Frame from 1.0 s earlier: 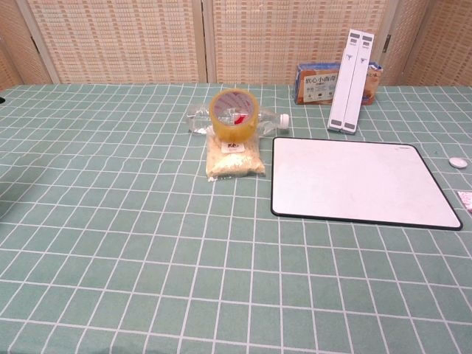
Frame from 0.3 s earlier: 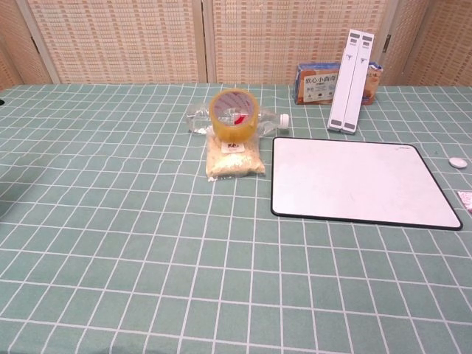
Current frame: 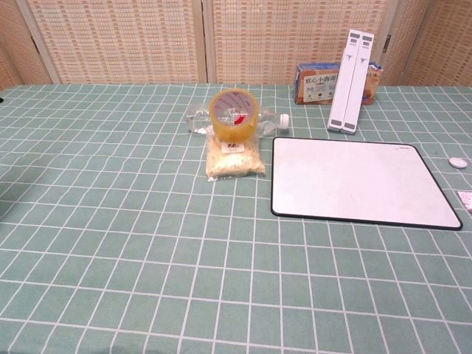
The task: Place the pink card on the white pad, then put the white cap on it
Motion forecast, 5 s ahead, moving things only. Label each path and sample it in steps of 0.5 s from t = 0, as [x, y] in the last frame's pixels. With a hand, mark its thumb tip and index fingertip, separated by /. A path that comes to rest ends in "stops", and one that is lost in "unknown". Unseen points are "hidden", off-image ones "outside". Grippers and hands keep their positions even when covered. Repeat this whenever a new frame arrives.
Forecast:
pink patterned card: [469, 201] [469, 201] [469, 201] [469, 201] [469, 199] [457, 184] [403, 144] [370, 163] [367, 170] stops
right robot hand: outside outside outside outside outside outside [421, 159]/[408, 132] [388, 176]/[374, 146] [410, 174]/[388, 126] [471, 159]/[466, 130] [471, 168]/[467, 146]

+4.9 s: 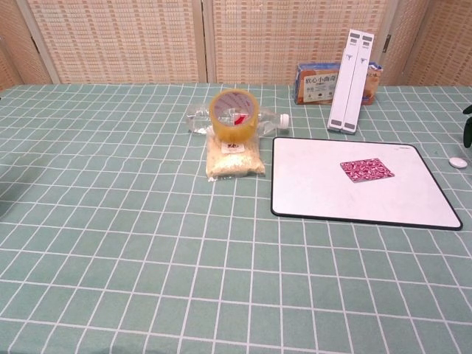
round white cap: [458, 162] [458, 162] [458, 162] [458, 162] [458, 162] [458, 162] [458, 162] [456, 159] [419, 152] [383, 157] [374, 163]
right robot hand: [471, 170]/[468, 145] [471, 163]/[464, 147] [471, 161]/[462, 150] [469, 164]/[459, 153] [467, 167]/[456, 156] [463, 169]/[454, 158] [461, 169]/[453, 158] [460, 165]/[452, 154] [423, 158]/[414, 146] [388, 163]/[378, 151] [378, 169]/[368, 157]

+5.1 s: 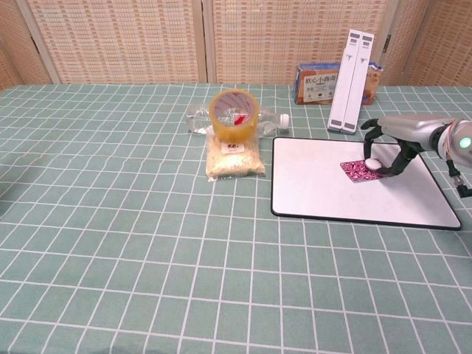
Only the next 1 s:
right robot hand: [378, 170]/[367, 159] [393, 170]/[374, 136] outside

